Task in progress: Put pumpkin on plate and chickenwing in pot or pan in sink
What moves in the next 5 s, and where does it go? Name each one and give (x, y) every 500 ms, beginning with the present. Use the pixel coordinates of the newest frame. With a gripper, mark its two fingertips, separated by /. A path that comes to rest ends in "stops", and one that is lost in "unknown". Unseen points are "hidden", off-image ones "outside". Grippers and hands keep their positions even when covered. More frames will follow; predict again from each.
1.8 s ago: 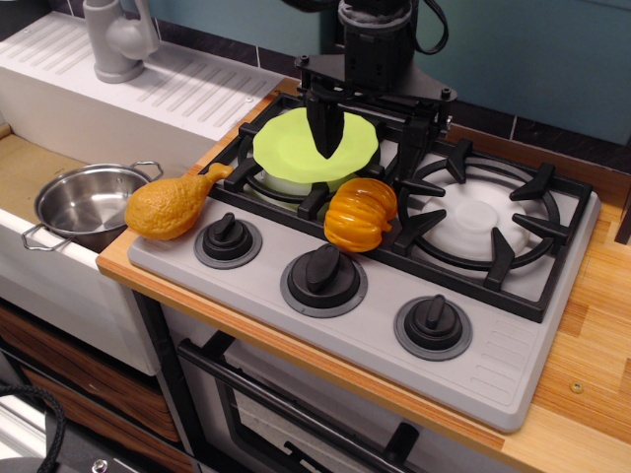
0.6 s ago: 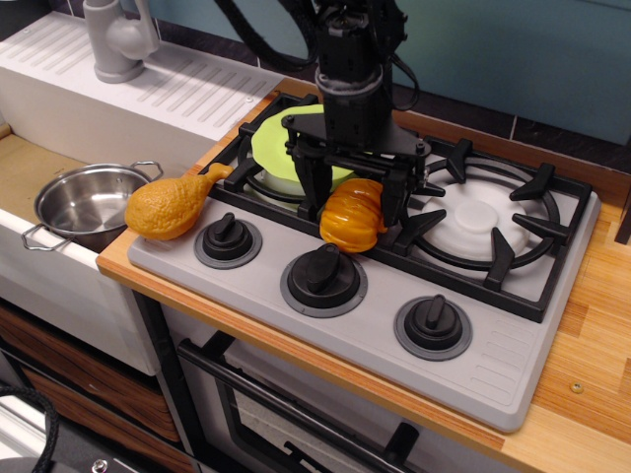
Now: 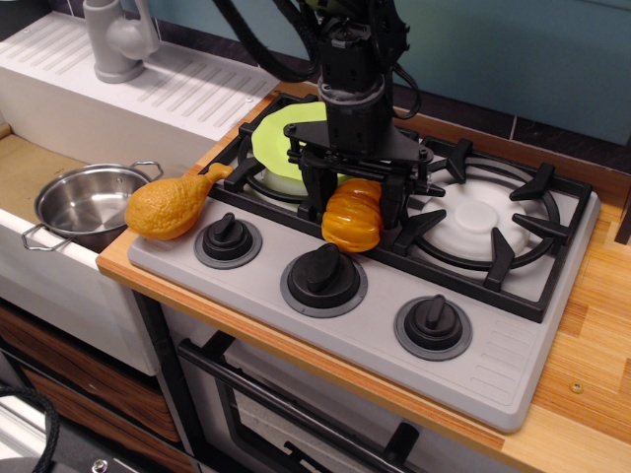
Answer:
orange toy pumpkin: (354, 215) (352, 208) (355, 183) (328, 124) (302, 83) (308, 112) (297, 125) (291, 127) stops
black robot gripper: (321, 212)/(388, 229) (318, 204)/(387, 224) (323, 179)/(392, 199) (301, 123)/(364, 141) (281, 84)/(335, 100) (281, 102)/(338, 118) (282, 104)/(345, 124) (273, 71)/(339, 92) (268, 58)/(332, 80) (250, 55)/(313, 79) (176, 48)/(235, 75)

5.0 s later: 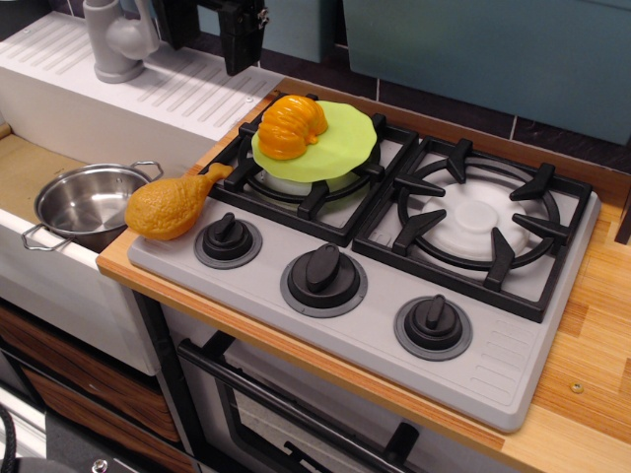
toy chicken drumstick: (172, 204) (172, 204) (172, 204) (172, 204) (172, 204) (170, 204) (165, 203) (163, 209) (158, 220) (133, 169) (106, 102)
black robot gripper: (176, 48)/(235, 75) (161, 71)/(220, 100) (166, 103)/(225, 131) (158, 124)/(219, 150) (157, 141)/(216, 168) (154, 167)/(213, 191) (150, 188)/(213, 213) (155, 202)/(207, 222) (168, 210)/(204, 225) (152, 162)/(182, 174) (127, 101)/(157, 112)

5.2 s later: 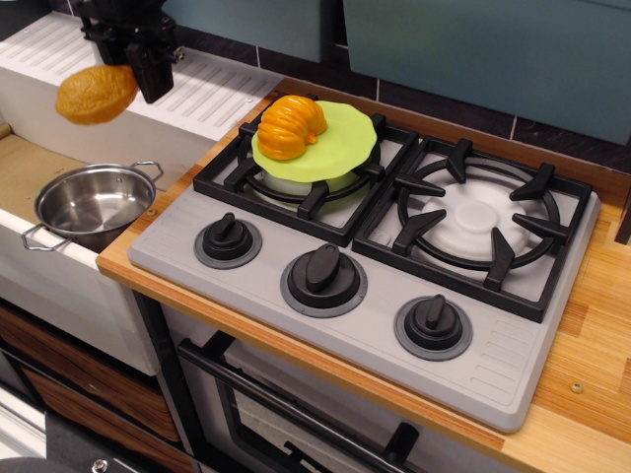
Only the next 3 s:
toy chicken drumstick: (103, 92) (94, 123) (86, 154) (104, 199) (121, 194) stops
black robot gripper: (123, 92)/(152, 102) (114, 119)/(142, 130) (105, 147)/(132, 158) (102, 171)/(133, 177) (83, 139)/(134, 149) (65, 81)/(121, 92) outside

